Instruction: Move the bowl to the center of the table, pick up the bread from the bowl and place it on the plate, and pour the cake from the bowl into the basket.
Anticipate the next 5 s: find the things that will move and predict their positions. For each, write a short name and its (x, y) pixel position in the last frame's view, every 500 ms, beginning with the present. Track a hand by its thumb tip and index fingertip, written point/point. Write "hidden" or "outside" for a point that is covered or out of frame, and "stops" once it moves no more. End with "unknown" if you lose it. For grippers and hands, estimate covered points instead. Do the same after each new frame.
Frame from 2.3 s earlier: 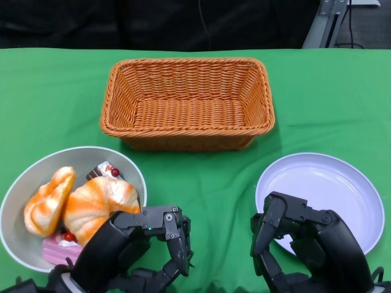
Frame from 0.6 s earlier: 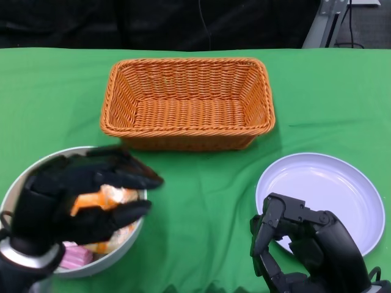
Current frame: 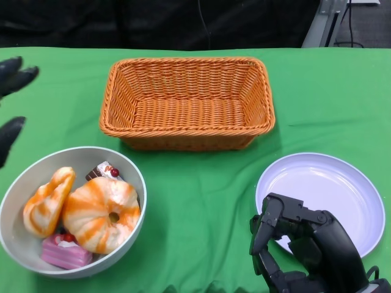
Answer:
gray-green bowl: (73, 212) (73, 212) (73, 212) (83, 211) (103, 210) (130, 214) (159, 221) (169, 220) (177, 218) stops
striped ring-shaped bread: (101, 215) (101, 215) (101, 215) (111, 212) (130, 209) (155, 213) (180, 221) (188, 222) (197, 220) stops
striped ring-shaped bread: (49, 203) (49, 203) (49, 203) (57, 203) (75, 204) (99, 209) (126, 214) (138, 211) (145, 209) stops
pink cake with cherry: (67, 251) (67, 251) (67, 251) (78, 250) (101, 250) (125, 255) (149, 262) (154, 261) (163, 259) stops
chocolate cake with cherry: (106, 179) (106, 179) (106, 179) (112, 177) (124, 175) (145, 178) (171, 184) (183, 183) (192, 183) stops
coral striped cake: hidden hidden hidden hidden (112, 225) (128, 229) (155, 235) (162, 234) (171, 231) stops
left robot hand: (23, 119)/(38, 70) (3, 129)/(5, 106) (17, 145)/(10, 118) (35, 154)/(20, 123) (58, 162)/(43, 127) (84, 168)/(69, 129) (109, 170)/(94, 129) (123, 164)/(107, 121) (133, 163)/(117, 120) (129, 156)/(118, 114) (123, 150)/(117, 112)
right robot hand: (259, 247)/(252, 253) (259, 245)/(252, 251) (258, 245)/(251, 251) (258, 244)/(250, 250) (257, 244)/(250, 250) (257, 244)/(250, 250) (257, 244)/(249, 250) (255, 244)/(247, 250) (255, 242)/(247, 248) stops

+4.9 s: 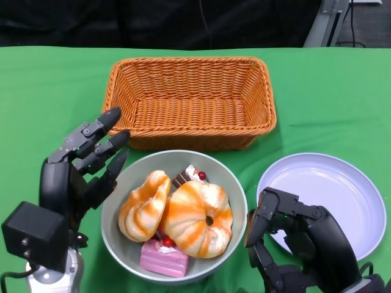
left robot hand: (126, 151)/(119, 109) (108, 147)/(109, 121) (90, 143)/(99, 134) (88, 142)/(98, 136) (89, 141)/(99, 135) (91, 140)/(101, 135) (90, 136)/(101, 130) (90, 135)/(100, 129) (91, 135)/(101, 129) stops
right robot hand: (255, 241)/(247, 247) (262, 236)/(255, 242) (270, 231)/(262, 237) (251, 236)/(236, 218) (225, 244)/(202, 195) (199, 251)/(167, 172) (195, 253)/(168, 192) (201, 261)/(170, 197) (196, 269)/(166, 198) (191, 270)/(162, 198) (190, 260)/(161, 199)

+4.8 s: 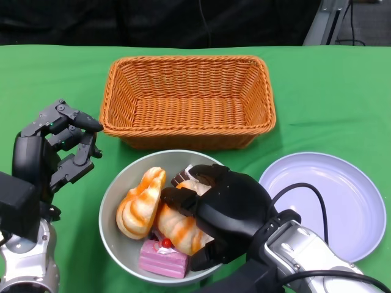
striped ring-shaped bread: (192, 219) (191, 220) (189, 220) (189, 219) (190, 214) (187, 202) (197, 193) (211, 233) stops
striped ring-shaped bread: (141, 204) (140, 205) (138, 205) (138, 205) (139, 204) (137, 203) (142, 209) (155, 210) stops
right robot hand: (190, 266)/(161, 195) (191, 251)/(159, 203) (189, 245)/(157, 204) (186, 238)/(157, 203) (187, 231)/(162, 199) (185, 219)/(162, 184) (195, 204)/(175, 171) (236, 172)/(218, 181) (240, 183)/(220, 189) (242, 229)/(201, 189) (241, 245)/(193, 188)

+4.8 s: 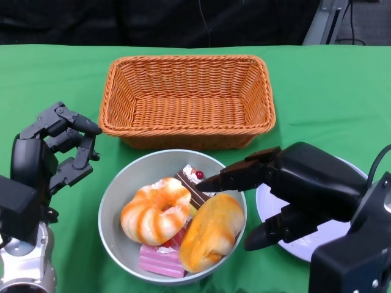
gray-green bowl: (173, 217) (173, 217) (173, 217) (173, 217) (173, 217) (172, 217) (167, 214) stops
striped ring-shaped bread: (211, 233) (211, 233) (211, 233) (211, 233) (210, 233) (209, 233) (206, 230) stops
right robot hand: (245, 246)/(195, 187) (234, 244)/(189, 190) (233, 247)/(187, 197) (232, 250)/(186, 204) (230, 253)/(185, 211) (231, 254)/(187, 215) (226, 251)/(184, 213) (226, 250)/(184, 212) (227, 250)/(185, 211) (229, 250)/(186, 211) (224, 244)/(183, 204)

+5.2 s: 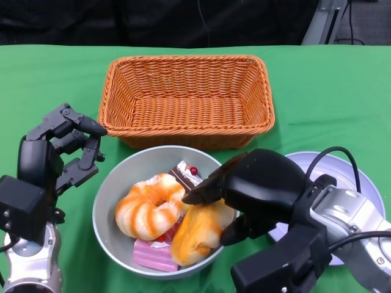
gray-green bowl: (166, 213) (165, 212) (161, 209) (157, 205) (156, 205) (156, 204) stops
striped ring-shaped bread: (203, 227) (201, 226) (193, 221) (187, 219) (184, 221) (182, 221) (176, 210) (171, 188) (187, 173) (233, 164) (294, 166)
striped ring-shaped bread: (150, 207) (150, 206) (145, 204) (141, 202) (140, 201) (139, 201) (132, 194) (124, 184) stops
pink cake with cherry: (157, 254) (156, 253) (154, 250) (152, 246) (151, 246) (150, 245) (148, 242) stops
chocolate cake with cherry: (189, 183) (188, 182) (183, 178) (177, 175) (177, 174) (176, 174) (175, 174) (175, 174) hidden (175, 176) (175, 176)
coral striped cake: (165, 227) (164, 226) (158, 223) (155, 220) (153, 220) (152, 219) (151, 217) stops
yellow cake with green berry: (185, 213) (184, 212) hidden hidden hidden hidden hidden hidden (172, 202) stops
right robot hand: (221, 241)/(182, 200) (220, 240)/(182, 199) (211, 235)/(175, 191) (203, 232)/(170, 189) (198, 232)/(167, 197) (193, 233)/(167, 203) (190, 226)/(168, 199) (194, 207)/(171, 184) (216, 192)/(189, 171) (260, 186)/(235, 164) (315, 192)/(292, 167)

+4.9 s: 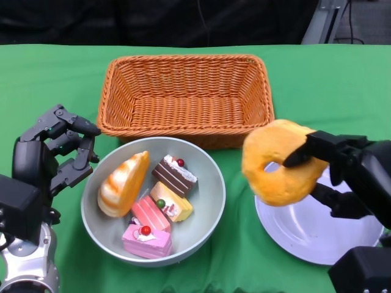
striped ring-shaped bread: (286, 162) (325, 181) (320, 204) (323, 189) (323, 178) (316, 185) (303, 201) (303, 215) stops
right robot hand: (308, 188)/(284, 164) (343, 208)/(321, 180) (342, 226)/(316, 195) (342, 233)/(316, 183) (340, 237)/(315, 173) (335, 247)/(309, 179) (330, 253)/(300, 185) (332, 249)/(305, 178) (324, 236)/(298, 167) (276, 215)/(251, 155) (220, 201)/(190, 152)

